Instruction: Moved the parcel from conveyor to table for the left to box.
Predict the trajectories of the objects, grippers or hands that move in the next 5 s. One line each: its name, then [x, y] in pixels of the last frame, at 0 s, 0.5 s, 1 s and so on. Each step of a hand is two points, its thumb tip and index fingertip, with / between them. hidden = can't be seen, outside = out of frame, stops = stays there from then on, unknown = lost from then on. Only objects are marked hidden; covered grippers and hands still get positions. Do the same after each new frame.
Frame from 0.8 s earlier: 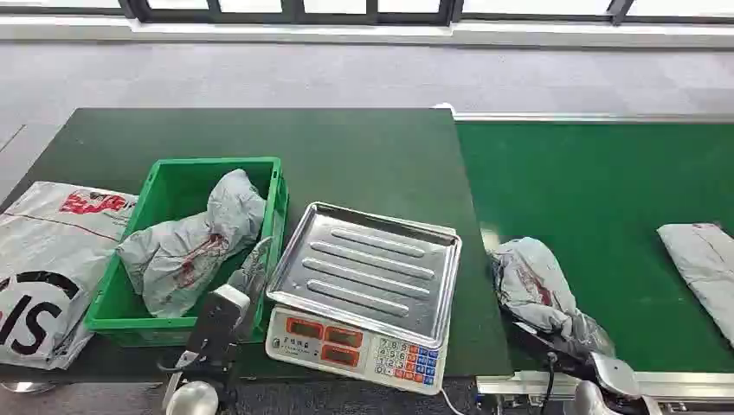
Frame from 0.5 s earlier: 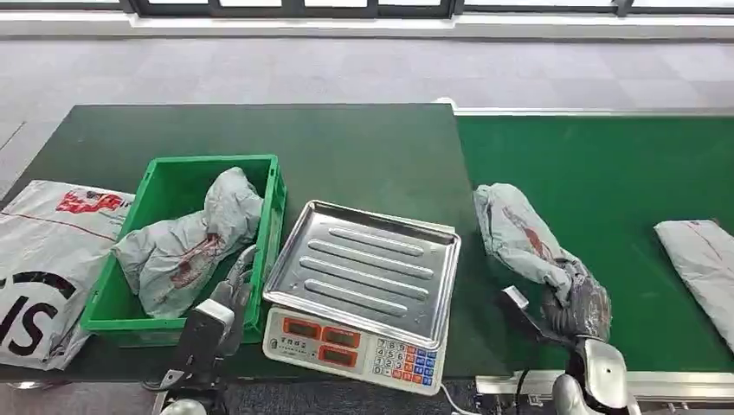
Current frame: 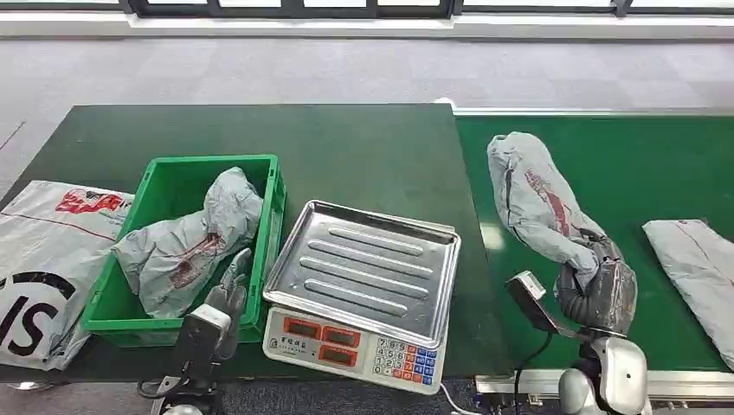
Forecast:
crumpled grey parcel: [541, 206] [518, 187] [387, 203] [293, 218] [338, 226] [340, 238] [343, 250] [345, 259] [347, 260] [347, 260] [340, 260]
flat grey parcel with red logo: [720, 295] [708, 295] [697, 295] [687, 295] [677, 295] [666, 294] [655, 294] [644, 293] [633, 293] [623, 293] [611, 293]
left robot hand: [242, 279] [239, 276] [258, 269] [271, 262] [260, 258] [239, 255] [219, 252] [220, 253] [303, 271] [369, 289] [366, 299]
right robot hand: [567, 267]/[577, 233] [545, 255]/[553, 207] [435, 253]/[434, 212] [352, 253]/[344, 218] [382, 254]/[372, 225] [409, 249]/[403, 215] [437, 245]/[433, 204] [461, 243]/[461, 197] [474, 248]/[476, 202] [484, 252]/[488, 207] [484, 253]/[487, 208]

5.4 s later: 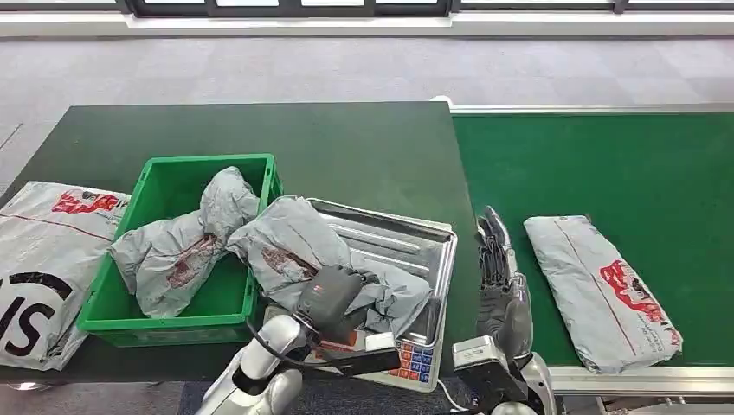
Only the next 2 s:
crumpled grey parcel: [326, 265] [285, 217] [244, 169] [207, 182] [153, 179]
flat grey parcel with red logo: [601, 293] [589, 292] [577, 291] [562, 291] [549, 290]
left robot hand: [352, 297] [326, 247] [300, 197] [260, 195] [206, 180]
right robot hand: [484, 255]/[489, 209] [479, 252]/[482, 205] [474, 249]/[475, 202] [473, 254]/[473, 207] [475, 257]/[474, 211]

